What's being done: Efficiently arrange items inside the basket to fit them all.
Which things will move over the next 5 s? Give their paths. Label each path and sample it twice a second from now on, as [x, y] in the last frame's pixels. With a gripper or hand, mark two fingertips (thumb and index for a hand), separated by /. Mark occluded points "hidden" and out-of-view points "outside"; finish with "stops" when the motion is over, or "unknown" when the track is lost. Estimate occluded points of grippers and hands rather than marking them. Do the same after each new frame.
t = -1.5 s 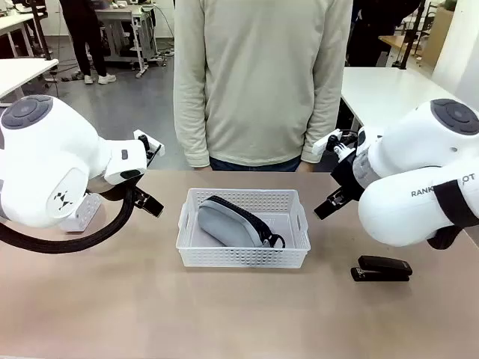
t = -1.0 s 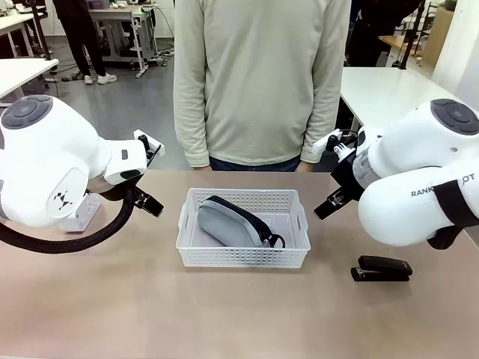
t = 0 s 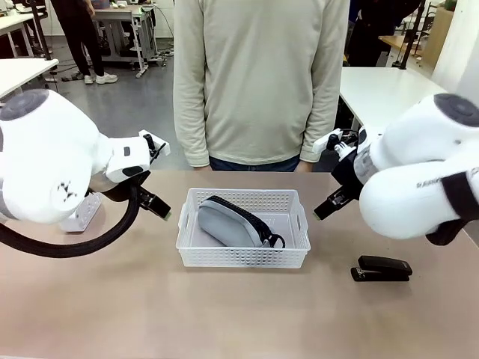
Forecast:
gray zippered pencil case: [235, 224] [235, 224] [235, 224] [248, 219] [265, 213] [280, 213] [280, 222] stops
hand on the left: [212, 179]/[206, 191] [215, 163]/[211, 176] [217, 146]/[216, 162] [235, 151]/[231, 167] [257, 160]/[249, 176] [278, 174]/[265, 186] [268, 183]/[261, 196] [225, 155]/[221, 160] [200, 174]/[193, 184] outside [186, 179]/[180, 191]
hand on the right: [294, 176]/[298, 187] [287, 159]/[287, 170] [280, 142]/[275, 154] [277, 156]/[278, 168] [275, 179]/[284, 189] [278, 204]/[293, 215] [283, 211]/[295, 216] [284, 161]/[289, 168] [276, 172]/[282, 182] [280, 174]/[285, 185] [278, 176]/[283, 186]
robot's left gripper: [165, 217]/[140, 201] [118, 157]/[100, 152] outside outside outside outside outside [4, 153]/outside [6, 153]/outside [39, 191]/[12, 194] [57, 194]/[29, 194]
robot's right gripper: [342, 199]/[317, 215] [403, 167]/[383, 166] outside outside outside stops

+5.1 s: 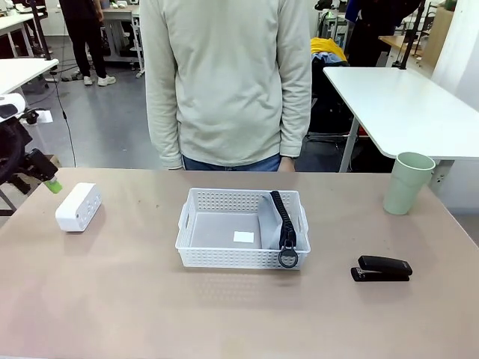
white power strip: [79, 207] [79, 207] [79, 207] [79, 207] [78, 207] [75, 206] [57, 190] [39, 172] [21, 154] [103, 161] [211, 173]
hand on the left: [186, 179]/[180, 191] [194, 179]/[188, 190] [203, 179]/[197, 190] [214, 178]/[208, 189] [217, 178]/[211, 189] [216, 179]/[210, 190] [213, 179]/[207, 190] [212, 178]/[206, 190] [211, 178]/[205, 189] outside outside
hand on the right: [278, 176]/[283, 186] [284, 176]/[288, 187] [291, 176]/[294, 187] [298, 176]/[302, 187] [301, 176]/[305, 187] [302, 177]/[306, 188] [301, 177]/[304, 188] [299, 177]/[302, 188] [297, 176]/[301, 187] stops
robot's left gripper: [58, 193]/[30, 193] [90, 195]/[61, 191] [92, 209]/[61, 204] [93, 214]/[62, 210] [81, 215]/[74, 214] [84, 215]/[79, 214] [79, 207]/[62, 205] [12, 161]/[5, 162] [26, 162]/[6, 163] [56, 147]/[38, 145] [217, 179]/[204, 168]

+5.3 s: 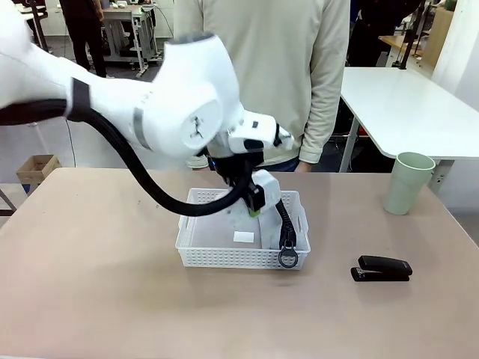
white power strip: [249, 199] [235, 216] [227, 227] [228, 229] [229, 230] [229, 230] [229, 230] [229, 230] [229, 230] [232, 230] [247, 227]
hand on the left: [210, 178]/[204, 189] outside outside outside outside outside outside [212, 175]/[206, 185] [217, 175]/[210, 186] [221, 195]/[208, 217] [241, 211]/[233, 235]
hand on the right: [294, 176]/[298, 187] [295, 176]/[299, 187] [295, 176]/[299, 187] [295, 176]/[299, 187] [295, 176]/[298, 187] [293, 176]/[297, 187] [292, 175]/[296, 186] [289, 174]/[293, 185] [272, 171]/[277, 182] [244, 179]/[251, 198] [244, 194]/[251, 207]
robot's left gripper: [256, 215]/[246, 203] [242, 229]/[233, 216] [235, 249]/[225, 237] [237, 248]/[226, 234] [239, 250]/[224, 230] [240, 250]/[223, 229] [245, 225]/[227, 204] [243, 166]/[219, 147] [111, 132]/[88, 131] outside outside

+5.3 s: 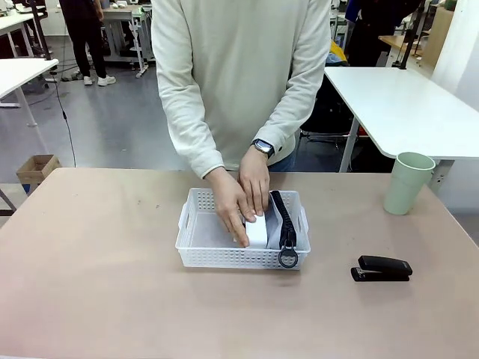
hand on the left: [254, 221]/[247, 245] [214, 153]/[207, 158] outside outside outside outside [208, 178]/[202, 190] [216, 178]/[210, 189] [213, 177]/[207, 188] [210, 177]/[204, 189] [207, 178]/[201, 189]
hand on the right: [244, 203]/[251, 212] [266, 153]/[269, 159] [272, 174]/[278, 185] [269, 174]/[275, 185] [267, 174]/[273, 185] [273, 174]/[278, 185] [287, 175]/[291, 186] [300, 176]/[304, 188] [301, 178]/[305, 189] [297, 178]/[300, 189] [293, 178]/[297, 189]
robot's right gripper: outside outside outside outside outside [461, 251]/[416, 241] [441, 249]/[394, 247] [429, 264]/[384, 258] [428, 263]/[384, 260] [430, 265]/[420, 283] [420, 261]/[452, 285]

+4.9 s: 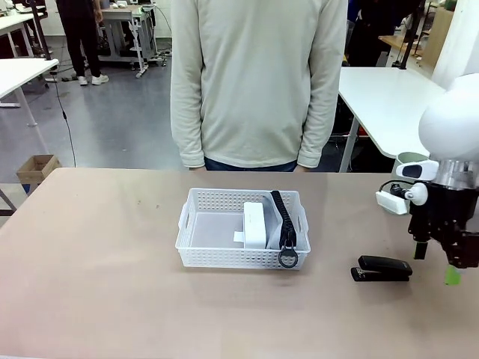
black stapler: [382, 269] [382, 269] [382, 269] [382, 269] [382, 269] [382, 269] [382, 269] [382, 269] [382, 269] [381, 267] [383, 260]
robot's right gripper: [422, 262]/[448, 285] [417, 263]/[454, 288] [393, 223]/[417, 253] [380, 207]/[396, 238] [385, 234]/[404, 263] [386, 251]/[404, 279] [375, 244]/[388, 272] [375, 256]/[391, 284] [376, 261]/[391, 284] [381, 270]/[384, 275] [380, 266]/[386, 277]

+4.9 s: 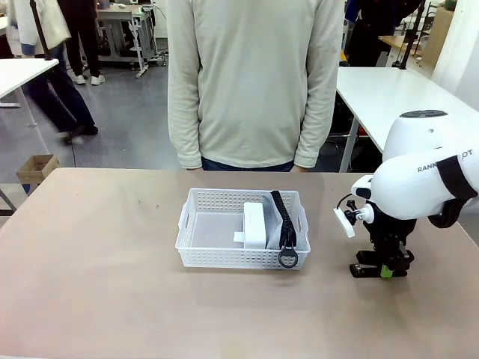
black stapler: [379, 265] [397, 240] [415, 215] [353, 211] [291, 208] [216, 224] [215, 218] [217, 219] [220, 226] [222, 230] [222, 237]
robot's right gripper: [380, 266]/[386, 277] [385, 259]/[391, 270] [416, 221]/[416, 228] [413, 232]/[413, 242] [333, 203]/[329, 215] [225, 224]/[215, 234] [221, 225]/[210, 234] [223, 209]/[213, 217] [229, 228]/[219, 235] [231, 231]/[218, 239] [234, 227]/[215, 240]

